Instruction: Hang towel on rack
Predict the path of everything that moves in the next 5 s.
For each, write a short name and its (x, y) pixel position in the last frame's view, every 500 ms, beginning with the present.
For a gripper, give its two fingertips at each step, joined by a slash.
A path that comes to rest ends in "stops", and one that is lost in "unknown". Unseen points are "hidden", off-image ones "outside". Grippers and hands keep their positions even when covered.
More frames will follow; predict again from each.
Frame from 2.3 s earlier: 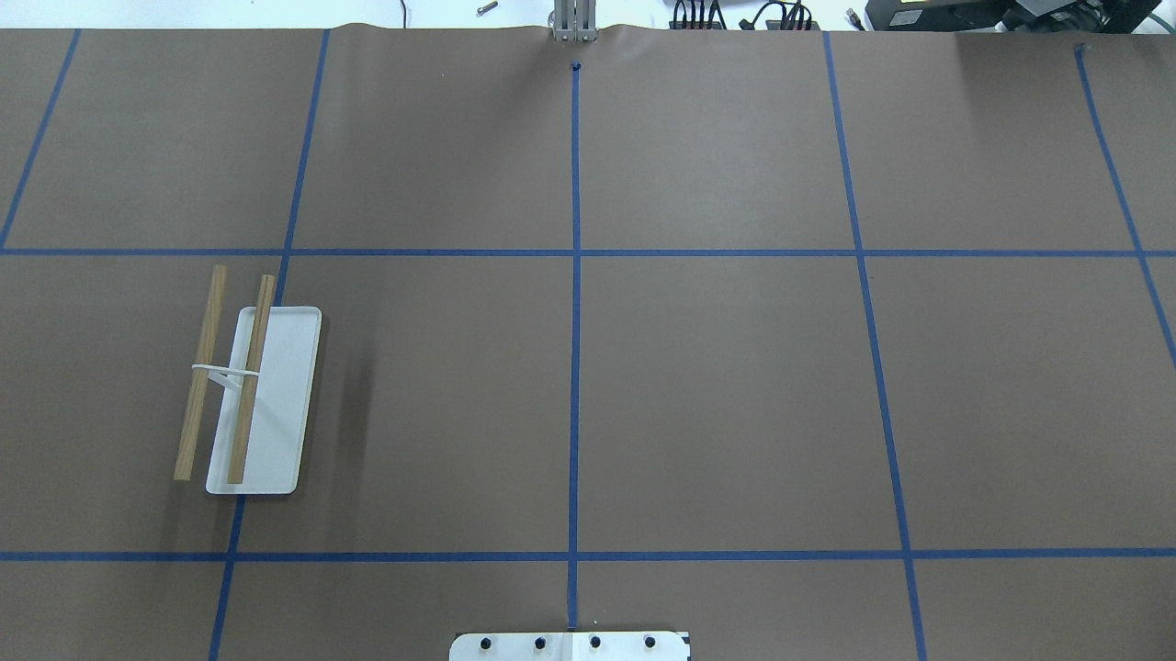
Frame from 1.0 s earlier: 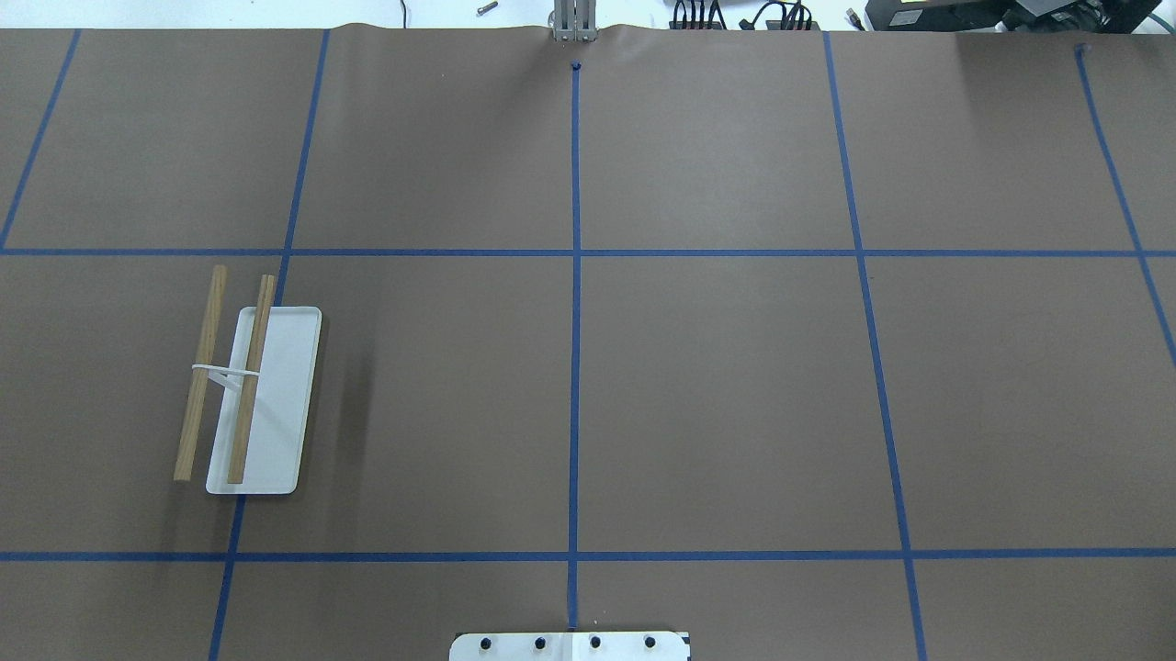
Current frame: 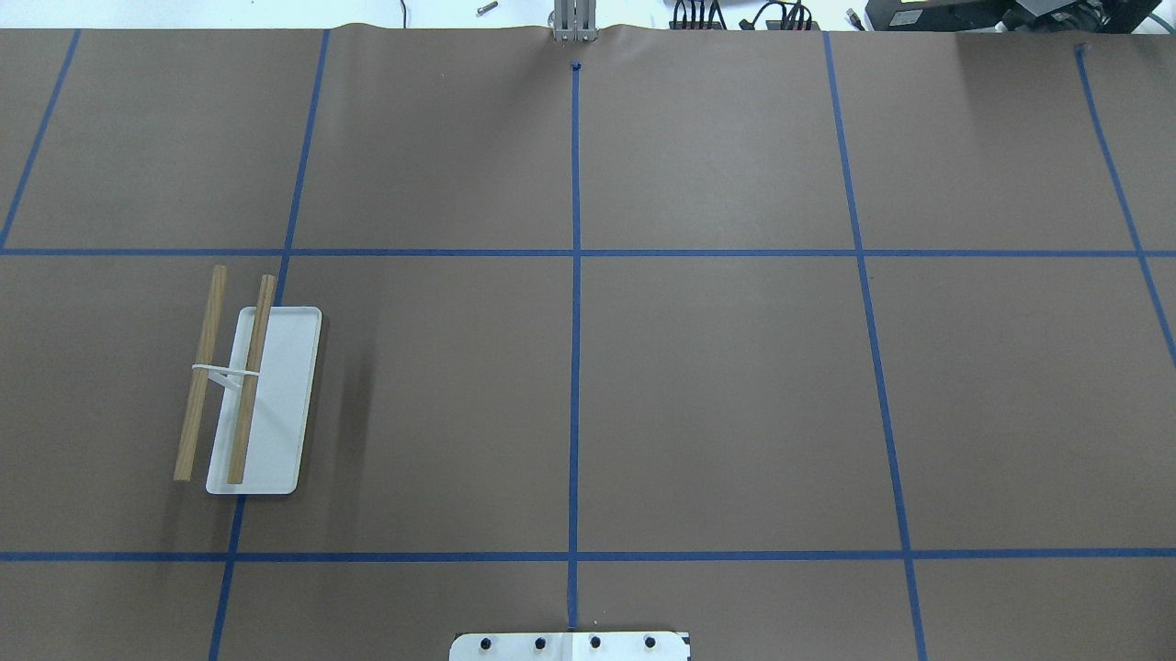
blue and grey towel: hidden hidden hidden (1008, 217) (831, 213) (672, 214) (577, 240) (524, 253) (519, 241) stops
robot's left gripper: outside outside outside outside outside (43, 122)/(95, 115) (192, 157)/(243, 109) (371, 184)/(409, 106) (447, 216)/(473, 130) (483, 247)/(507, 160) (504, 248)/(523, 168)
robot's right gripper: outside outside outside (1058, 129)/(1059, 128) (863, 126)/(864, 125) (686, 177)/(687, 176) (575, 216)/(577, 215) (540, 222)/(542, 220) (529, 211)/(530, 210) stops

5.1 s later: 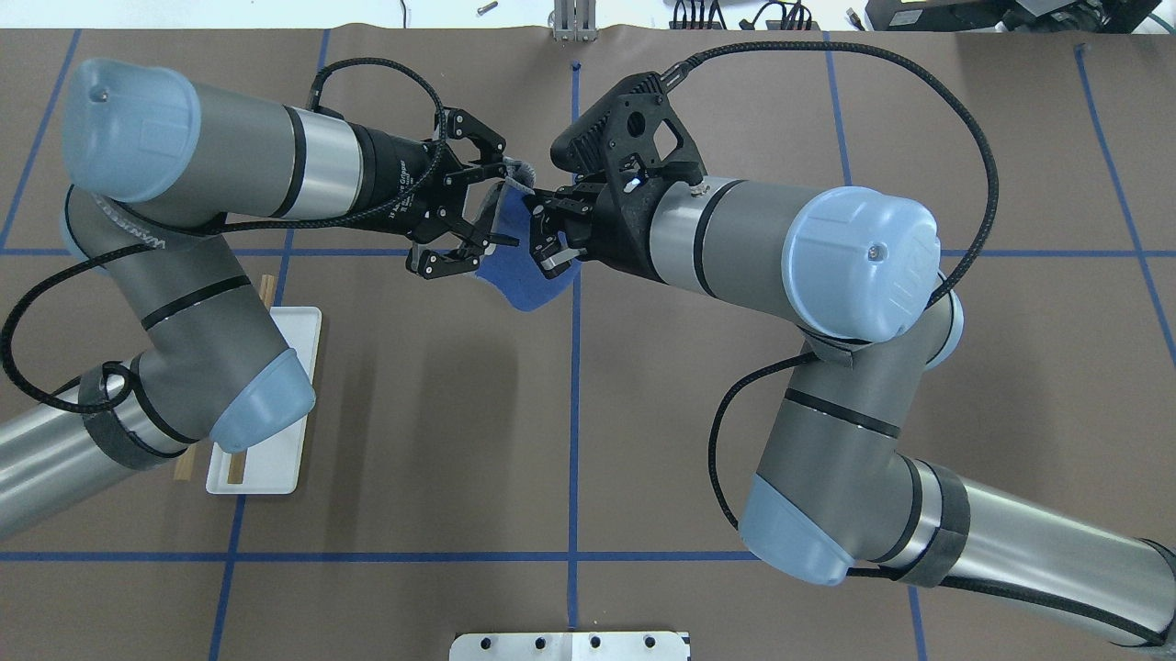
blue and grey towel: (520, 239) (517, 232) (508, 223) (503, 202) (451, 229) (362, 253) (292, 287) (277, 315) (254, 314) (223, 300) (200, 288)
robot's left gripper: (507, 244)/(524, 172) (520, 208)/(521, 204) (516, 200)/(517, 197) (490, 171)/(491, 168) (437, 205)/(438, 203) (350, 225)/(352, 223) (268, 269)/(270, 268) (260, 307)/(261, 307) (225, 304)/(226, 304) (179, 269)/(181, 270) (153, 262)/(155, 262)
robot's right gripper: (529, 204)/(531, 202) (528, 203)/(530, 202) (526, 204)/(531, 201) (528, 217)/(583, 194) (596, 185)/(672, 162) (672, 137)/(745, 124) (716, 122)/(785, 109) (736, 109)/(805, 96) (754, 102)/(823, 92) (775, 109)/(843, 97) (776, 111)/(845, 99)

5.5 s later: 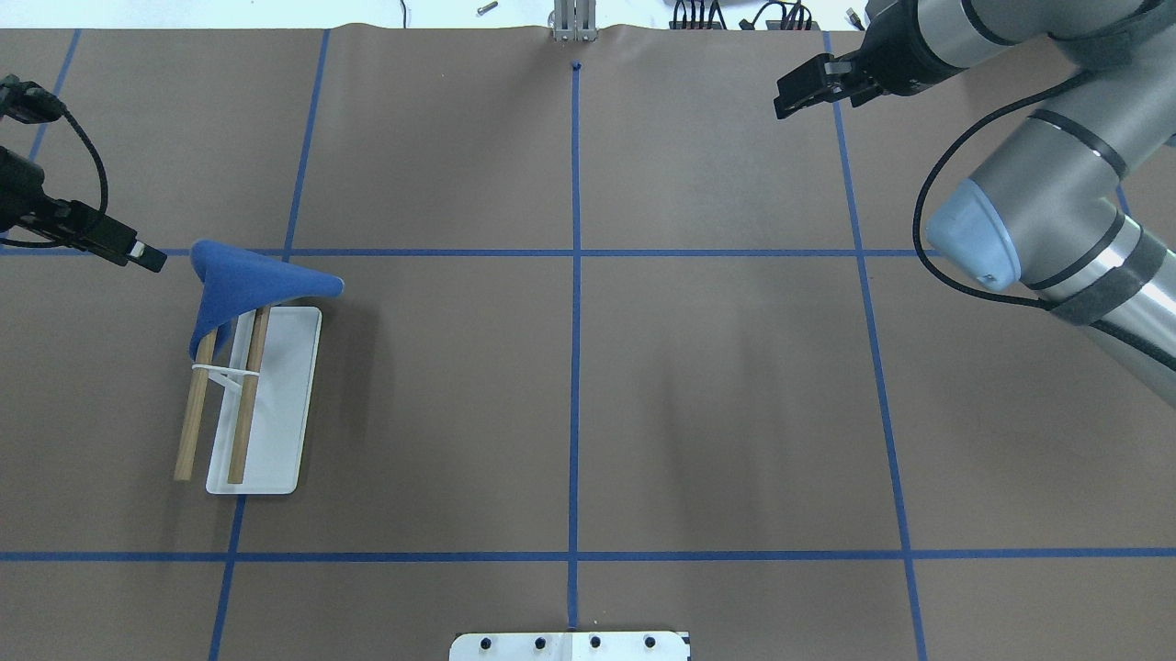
robot's left gripper: (132, 257)/(160, 263) (105, 239)/(144, 245) (22, 187)/(81, 203) outside outside outside outside outside outside stops
robot's right gripper: (777, 110)/(845, 99) (801, 105)/(870, 95) (952, 104)/(1022, 75) (1114, 145)/outside outside outside outside stops

